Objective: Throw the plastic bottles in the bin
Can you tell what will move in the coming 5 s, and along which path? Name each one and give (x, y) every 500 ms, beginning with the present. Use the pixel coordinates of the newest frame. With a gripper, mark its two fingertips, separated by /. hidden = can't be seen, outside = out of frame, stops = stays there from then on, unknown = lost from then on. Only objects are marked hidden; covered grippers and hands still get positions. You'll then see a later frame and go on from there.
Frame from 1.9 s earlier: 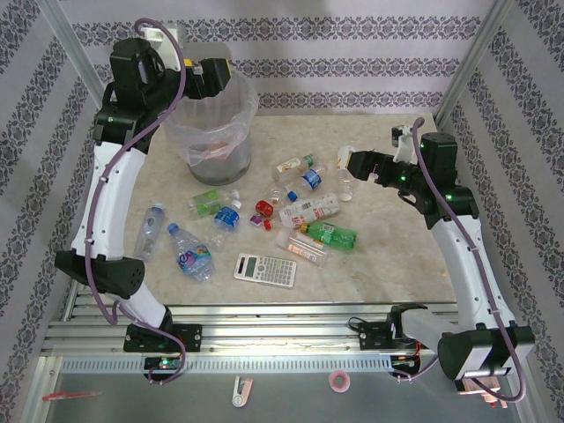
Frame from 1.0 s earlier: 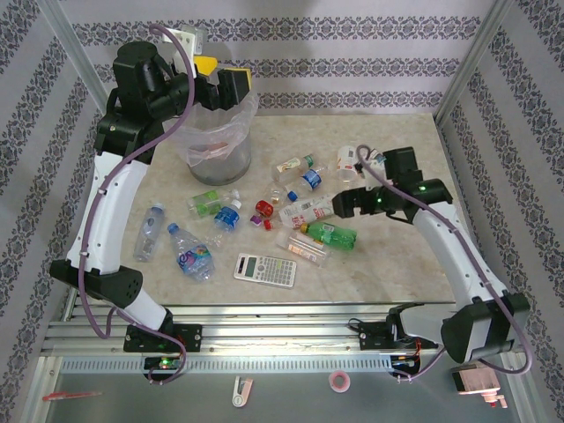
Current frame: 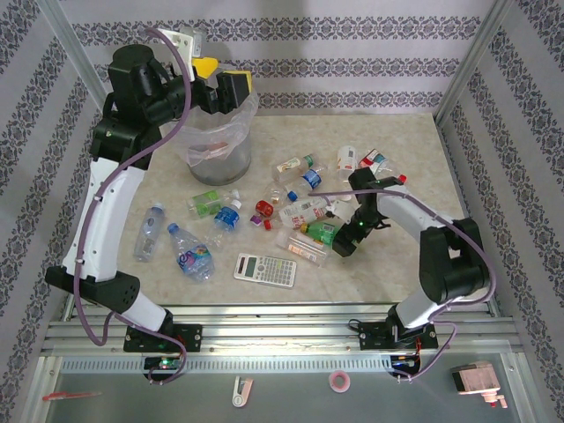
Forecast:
green bottle with yellow cap: (330, 234) (329, 233) (327, 232) (328, 223) (334, 200) (339, 176) (340, 163) (340, 160) (339, 159) (335, 159) (329, 160)
small clear bottle with red label: (268, 204) (267, 203) (261, 198) (252, 193) stops
robot's left gripper: (217, 63)/(248, 76) (217, 63)/(248, 76) (218, 64)/(248, 76) (224, 65)/(253, 78) (239, 79)/(265, 87) (266, 99)/(288, 95) (303, 127)/(322, 119) (316, 138)/(334, 131) (326, 134)/(335, 131) stops
robot's right gripper: (339, 250)/(354, 231) (336, 249)/(348, 233) (335, 245)/(343, 234) (338, 244)/(346, 232) (344, 231)/(354, 218) (346, 197)/(359, 185) (340, 182)/(355, 172) (336, 181)/(350, 171) (336, 181)/(350, 171) (334, 181)/(348, 173) (325, 182)/(346, 166)

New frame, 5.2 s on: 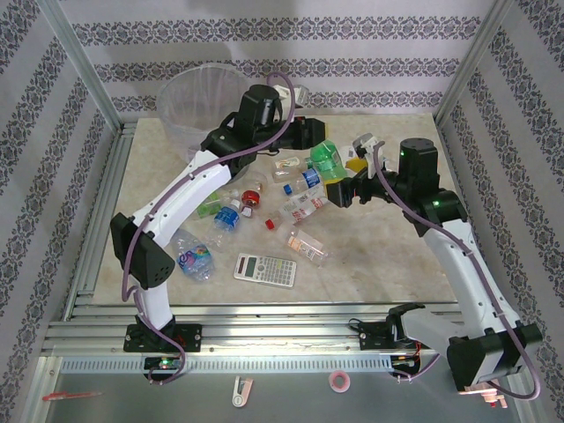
green bottle with yellow cap: (326, 160) (279, 122) (233, 84) (212, 79) (208, 97) (204, 115) (208, 131) (211, 148) (214, 165) stops
robot's left gripper: (318, 130)/(326, 130) (271, 94)/(279, 94) (213, 47)/(226, 49) (176, 25)/(192, 30) (171, 17)/(188, 22) (181, 66)/(215, 67) (172, 47)/(210, 47) (166, 42)/(203, 45) (169, 65)/(205, 68) (179, 103)/(213, 107) (180, 112)/(213, 115)
robot's right gripper: (324, 183)/(346, 166) (322, 191)/(343, 175) (321, 192)/(342, 175) (321, 190)/(343, 175) (320, 190)/(342, 176) (319, 193)/(341, 177) (316, 200)/(337, 184) (312, 222)/(330, 205) (304, 243)/(320, 224) (302, 250)/(318, 231) (303, 254)/(319, 235)

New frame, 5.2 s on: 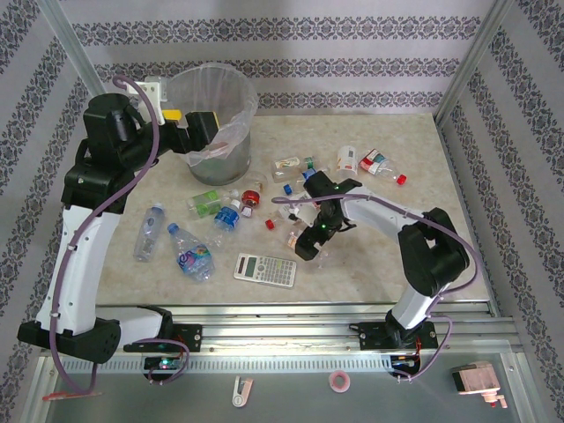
clear bottle with peach label and wide white cap: (304, 246) (304, 246) (304, 245) (302, 241) (299, 224) (300, 195) (301, 177) (301, 169) (300, 169) (299, 168) (292, 166)
robot's left gripper: (181, 114)/(214, 116) (185, 115)/(217, 118) (187, 113)/(219, 117) (189, 111)/(220, 114) (192, 111)/(222, 113) (216, 122)/(243, 121) (263, 139)/(289, 138) (278, 141)/(302, 139) (285, 147)/(306, 145) (293, 146)/(305, 145) (293, 146)/(305, 144)
robot's right gripper: (302, 254)/(318, 235) (304, 258)/(318, 240) (306, 256)/(316, 243) (306, 253)/(315, 242) (302, 238)/(311, 227) (304, 206)/(315, 196) (304, 187)/(316, 178) (300, 183)/(312, 175) (298, 184)/(310, 175) (298, 184)/(310, 176) (293, 188)/(312, 173)

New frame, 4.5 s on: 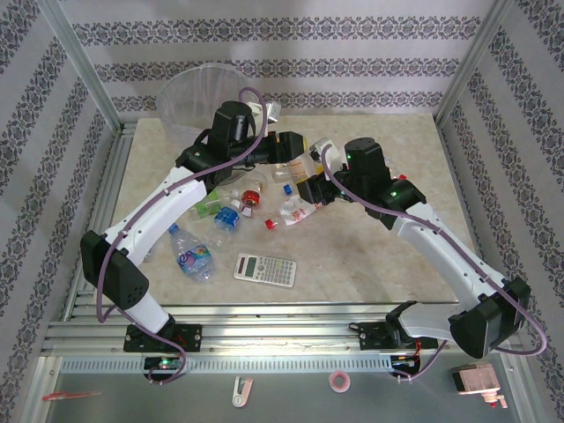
clear bottle with peach label and wide white cap: (299, 168) (292, 166) (285, 164) (251, 141) (220, 110) (208, 86) (193, 66) (180, 51) (180, 53) (189, 67) (193, 92)
robot's left gripper: (293, 146)/(305, 145) (293, 146)/(305, 144) (284, 142)/(298, 142) (240, 114)/(256, 113) (201, 77)/(220, 77) (191, 58)/(212, 61) (166, 39)/(191, 46) (157, 33)/(183, 42) (143, 24)/(173, 33) (169, 46)/(192, 49) (161, 54)/(196, 49)
robot's right gripper: (298, 184)/(310, 176) (293, 188)/(312, 173) (289, 197)/(311, 177) (292, 199)/(314, 179) (294, 202)/(316, 181) (297, 200)/(319, 179) (297, 199)/(320, 178) (298, 198)/(321, 178) (295, 198)/(318, 178) (294, 196)/(316, 177) (298, 203)/(320, 183)

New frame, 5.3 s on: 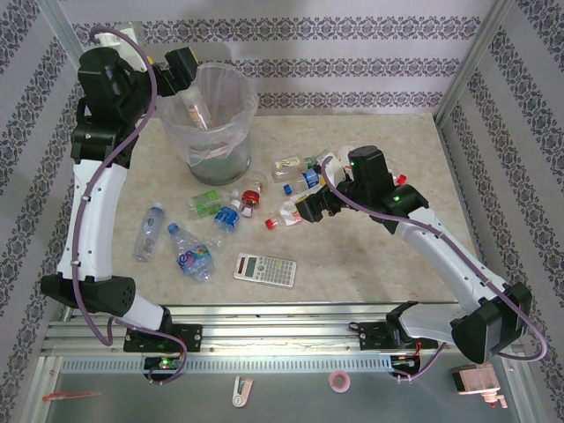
robot's left gripper: (151, 60)/(187, 52) (147, 108)/(182, 98) (157, 156)/(189, 142) (165, 204)/(194, 185) (164, 229)/(190, 209) (164, 235)/(187, 216) (162, 235)/(182, 220) (164, 233)/(182, 219) (168, 233)/(184, 221) (172, 232)/(183, 223) (175, 229)/(182, 224)

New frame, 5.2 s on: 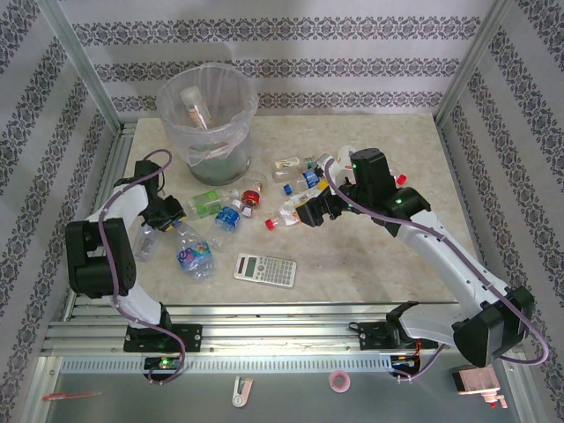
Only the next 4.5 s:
large water bottle with colourful label: (192, 250) (188, 231) (179, 191) (180, 157) (182, 109) (169, 49) (160, 11) (173, 14) (228, 113) (221, 129)
robot's left gripper: (174, 224)/(181, 219) (167, 201)/(174, 196) (155, 155)/(163, 150) (151, 113)/(160, 109) (148, 62)/(158, 61) (123, 1)/(135, 1) outside outside (193, 62)/(223, 58) (156, 38)/(193, 31)

